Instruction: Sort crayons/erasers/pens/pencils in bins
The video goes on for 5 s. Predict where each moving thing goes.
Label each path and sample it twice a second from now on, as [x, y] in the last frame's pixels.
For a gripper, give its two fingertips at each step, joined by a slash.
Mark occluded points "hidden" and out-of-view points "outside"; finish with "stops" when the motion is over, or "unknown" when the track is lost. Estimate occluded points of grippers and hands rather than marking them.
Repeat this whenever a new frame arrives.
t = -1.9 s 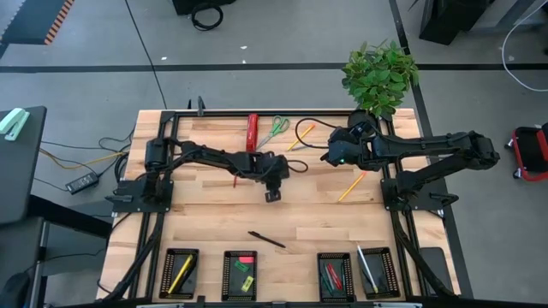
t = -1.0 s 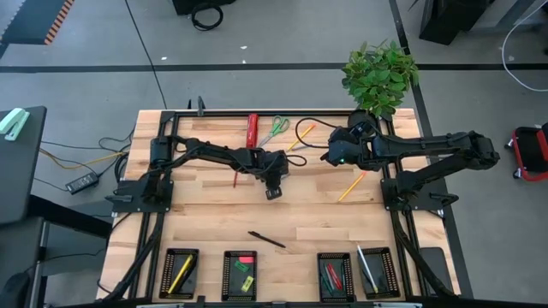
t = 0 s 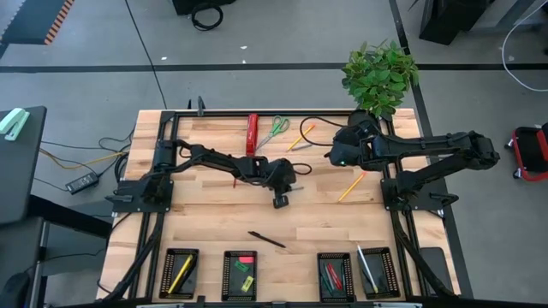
gray crayon: [293, 189] [298, 187] [301, 199] [301, 205] stops
robot's left gripper: [291, 189]/[291, 189] [297, 183]/[297, 183] [298, 198]/[298, 199] [299, 204]/[299, 205] [299, 203]/[299, 204] [299, 203]/[299, 204] stops
robot's right gripper: [342, 134]/[348, 130] [332, 165]/[336, 160] [324, 196]/[327, 191] [311, 211]/[312, 202] [306, 211]/[307, 201] [306, 210]/[307, 201] [306, 209]/[307, 202] [307, 209]/[307, 203] [307, 209]/[307, 206] stops

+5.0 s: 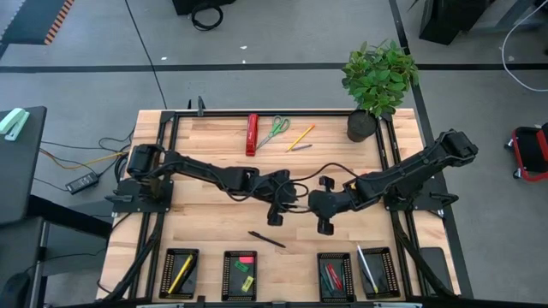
gray crayon: [305, 207] hidden [332, 269] [334, 268] [336, 273] stops
robot's left gripper: [298, 199]/[297, 205] [296, 191]/[295, 199] [297, 200]/[296, 207] [300, 187]/[299, 194] [295, 182]/[295, 188] [293, 183]/[293, 189] [291, 185]/[291, 191] [289, 187]/[288, 193] [286, 188]/[286, 193] [284, 191]/[284, 196] [283, 192]/[284, 197]
robot's right gripper: [309, 211]/[309, 209] [323, 238]/[323, 236] [341, 273]/[341, 271] [339, 274]/[340, 272] [337, 274]/[339, 271] [337, 276]/[339, 269] [341, 279]/[342, 273] [334, 279]/[335, 271] [335, 287]/[336, 278] [341, 283]/[340, 274] [344, 277]/[343, 269]

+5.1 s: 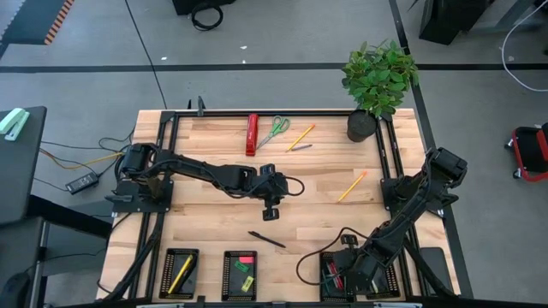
robot's left gripper: [284, 192]/[284, 197] [285, 193]/[286, 197] [284, 196]/[285, 200] [284, 199]/[285, 202] [284, 199]/[285, 202] [284, 199]/[285, 202] [273, 182]/[275, 185] [265, 176]/[269, 181] stops
robot's right gripper: [343, 276]/[341, 268] [344, 277]/[342, 269] [346, 274]/[344, 266] [346, 270]/[344, 266] [345, 272]/[344, 270] [342, 275]/[340, 273] [337, 271]/[333, 262] [342, 247]/[341, 238] [341, 256]/[340, 248] [336, 254]/[335, 249] [333, 252]/[332, 250]

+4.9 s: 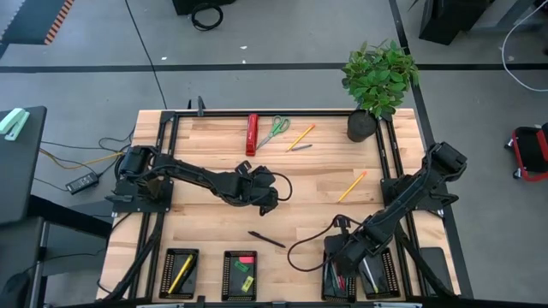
gray crayon: [336, 276] [332, 273] [331, 274] [331, 273] [329, 271] stops
robot's left gripper: [264, 177]/[269, 184] [264, 177]/[269, 184] [264, 177]/[269, 184] [264, 178]/[269, 184] [264, 177]/[269, 184] [265, 177]/[269, 184] [265, 179]/[269, 186] [268, 184]/[272, 191] [277, 219]/[275, 227] [273, 230]/[270, 238] [269, 230]/[266, 238]
robot's right gripper: [333, 253]/[333, 251] [325, 250]/[325, 248] [324, 253]/[323, 251] [325, 252]/[325, 250] [324, 250]/[323, 248] [322, 251]/[322, 249] [324, 251]/[324, 245] [317, 243]/[316, 237] [321, 206]/[322, 200] [320, 173]/[322, 168] [320, 165]/[322, 160]

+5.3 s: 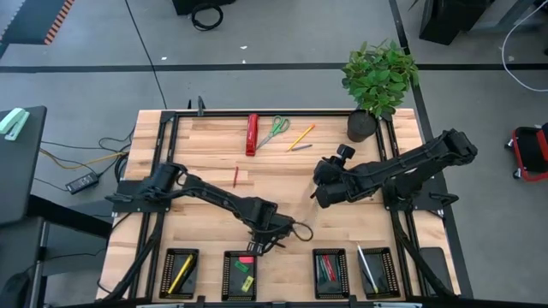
robot's left gripper: [268, 232]/[265, 239] [270, 234]/[268, 241] [267, 230]/[266, 237] [272, 226]/[271, 228] [275, 217]/[274, 219] [255, 209]/[255, 210] [228, 209]/[228, 211] [207, 239]/[208, 240] [184, 271]/[185, 272] [174, 278]/[176, 278] [174, 273]/[177, 275]
robot's right gripper: [320, 164]/[323, 159] [323, 168]/[325, 162] [324, 168]/[327, 162] [326, 163]/[329, 158] [331, 159]/[334, 154] [335, 152]/[338, 148] [338, 152]/[342, 147] [331, 152]/[335, 148] [321, 147]/[326, 144] stops

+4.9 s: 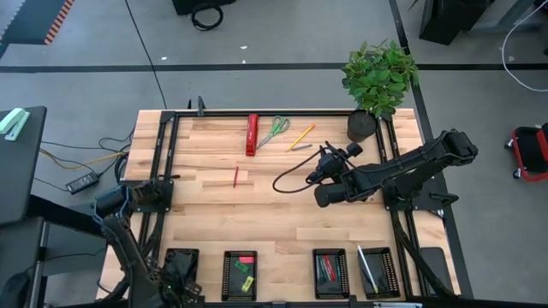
robot's left gripper: [175, 273]/[178, 275] [183, 256]/[189, 260] [236, 213]/[240, 220] [274, 168]/[275, 175] [315, 142]/[316, 148] [319, 144]/[319, 148] [297, 128]/[297, 129] [292, 126]/[292, 127] [284, 120]/[284, 121] [279, 129]/[279, 130] [280, 132]/[280, 133]
robot's right gripper: [321, 146]/[326, 142] [320, 146]/[325, 142] [322, 149]/[326, 145] [341, 148]/[346, 144] [345, 149]/[349, 144] [345, 149]/[350, 145] [343, 143]/[348, 140] [331, 178]/[333, 174] [343, 198]/[341, 192] [350, 195]/[348, 190] [348, 197]/[346, 192]

